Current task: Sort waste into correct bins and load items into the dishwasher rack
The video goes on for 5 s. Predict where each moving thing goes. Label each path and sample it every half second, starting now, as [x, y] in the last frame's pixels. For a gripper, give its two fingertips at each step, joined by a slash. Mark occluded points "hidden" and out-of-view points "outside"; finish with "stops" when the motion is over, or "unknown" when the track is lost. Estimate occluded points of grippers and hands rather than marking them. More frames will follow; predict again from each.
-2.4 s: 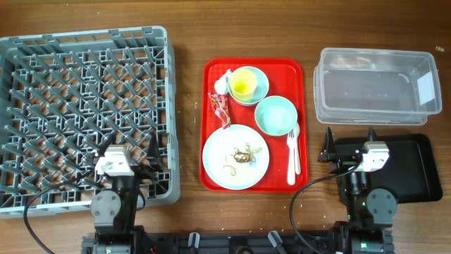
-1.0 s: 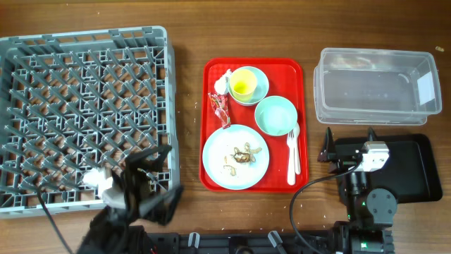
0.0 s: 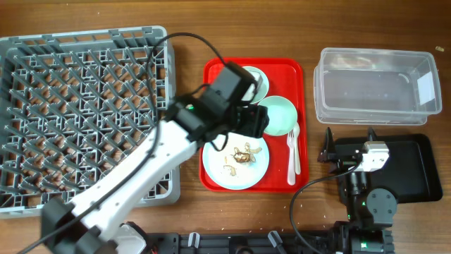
green bowl: [276, 116] [276, 116] [276, 116] [275, 116] [274, 116] [263, 95] [188, 63] [92, 66] [87, 75] [80, 93] [82, 99]
robot's left gripper: [244, 115]/[267, 121] [267, 115]/[291, 125] [280, 121]/[298, 135] [285, 126]/[293, 132] [286, 129]/[292, 133] [299, 121]/[299, 121] [163, 37]/[163, 36] [77, 51]/[77, 51] [80, 60]/[80, 60] [50, 89]/[36, 71] [61, 84]/[61, 84]

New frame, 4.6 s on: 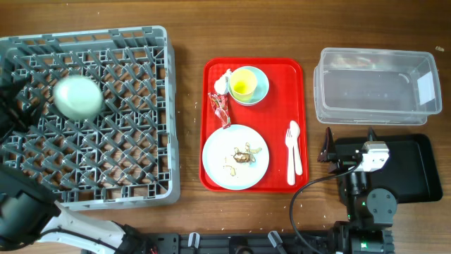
yellow cup: [242, 84] [242, 84] hidden [242, 84] [244, 85] [103, 78] [62, 107] [52, 129] [50, 137] [51, 142] [52, 142]
robot's left gripper: [45, 99]/[31, 80] [99, 67]/[99, 67] [257, 69]/[282, 78] [251, 83]/[266, 89] [257, 87]/[258, 87] [90, 56]/[90, 56] [41, 113]/[41, 113] [35, 145]/[14, 129] [20, 179]/outside [54, 113]/[54, 113] [55, 126]/[55, 126]

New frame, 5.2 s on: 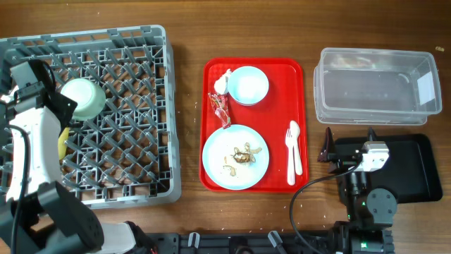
yellow cup: [53, 143] [49, 145] [50, 145] [48, 148] stops
light blue bowl: [248, 85] [248, 85] [248, 85] [248, 85] [248, 85] [248, 85] [242, 90] [250, 84] [162, 107] [88, 131] [79, 143]
robot's left gripper: [57, 120]/[57, 120] [23, 150]/[23, 150] [42, 131]/[42, 131] [28, 163]/[28, 163] [84, 78]/[101, 53] [250, 82]/[271, 91] [256, 98]/[263, 102] [277, 82]/[278, 82] [100, 90]/[100, 90] [70, 116]/[70, 115] [72, 144]/[61, 125]

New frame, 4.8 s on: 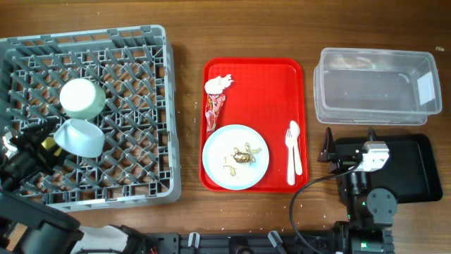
light blue bowl: [79, 138] [80, 150] [81, 150] stops
robot's left gripper: [70, 136]/[59, 121] [36, 144]/[36, 141] [71, 147]/[71, 147] [76, 132]/[81, 116] [203, 110]/[239, 108] [242, 135]/[263, 136] [274, 131]/[294, 130] [288, 149]/[302, 150] [283, 154]/[297, 155] [290, 154]/[298, 154] [290, 151]/[293, 151]

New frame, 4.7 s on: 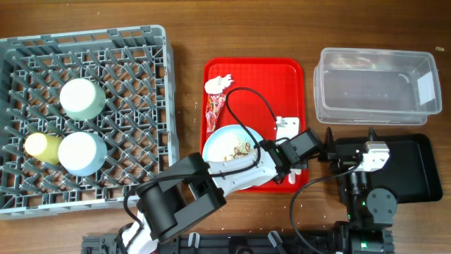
white plastic fork: [291, 156] [291, 154] [290, 154] hidden hidden hidden hidden hidden [144, 90] stops
robot's left gripper: [290, 152]/[297, 152] [291, 150]/[292, 150] [289, 151]/[289, 151] [261, 117]/[261, 117] [146, 72]/[146, 72] [126, 69]/[126, 69] [129, 66]/[153, 63] [247, 120]/[266, 124] [276, 143]/[293, 146] [283, 145]/[298, 147] [292, 141]/[299, 142]

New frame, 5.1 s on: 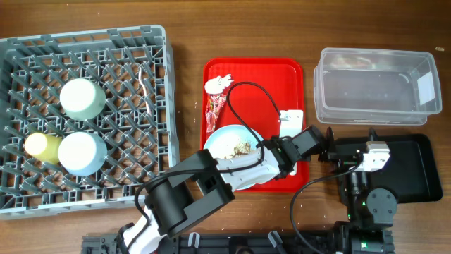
robot's left gripper: [293, 140]/[300, 140] [290, 140]/[303, 141] [295, 141]/[296, 141] [290, 141]/[305, 142] [276, 135]/[294, 135] [182, 62]/[207, 52] [39, 157]/[52, 115] [48, 157]/[61, 116] stops
robot's right gripper: [329, 128]/[368, 129] [331, 128]/[370, 129] [331, 128]/[370, 129] [331, 128]/[370, 129] [331, 128]/[370, 129] [331, 128]/[370, 129] [307, 139]/[321, 132] [304, 109]/[318, 113] [238, 104]/[270, 100] [208, 108]/[232, 110] [220, 116]/[220, 116]

